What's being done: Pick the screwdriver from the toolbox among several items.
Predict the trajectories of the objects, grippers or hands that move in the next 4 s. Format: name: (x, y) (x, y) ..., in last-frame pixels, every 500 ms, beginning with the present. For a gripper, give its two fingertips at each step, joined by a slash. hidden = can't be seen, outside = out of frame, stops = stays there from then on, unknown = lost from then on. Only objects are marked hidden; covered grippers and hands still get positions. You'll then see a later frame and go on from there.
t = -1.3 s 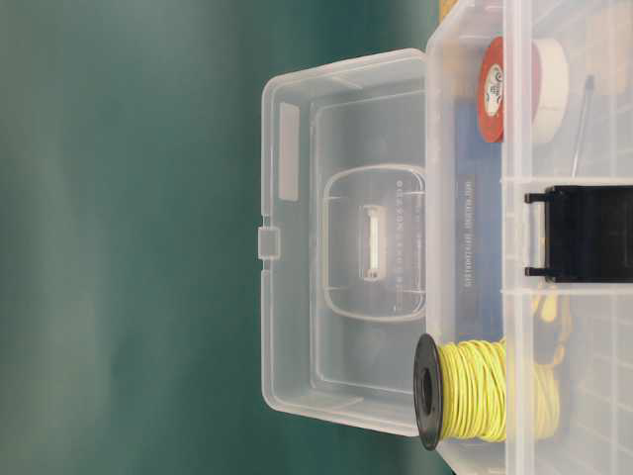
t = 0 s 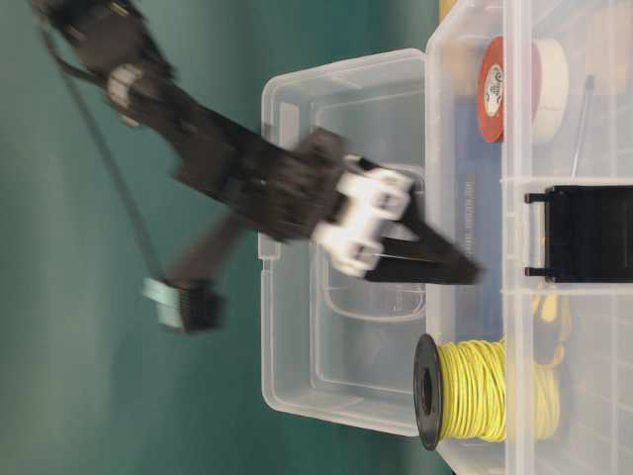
yellow and black screwdriver: (565, 240) (565, 240) (435, 225) (384, 240) hidden hidden hidden hidden hidden
black robot gripper: (482, 269)/(475, 280) (567, 257)/(563, 279) (441, 256)/(436, 270) (399, 281)/(390, 297) outside outside outside outside outside

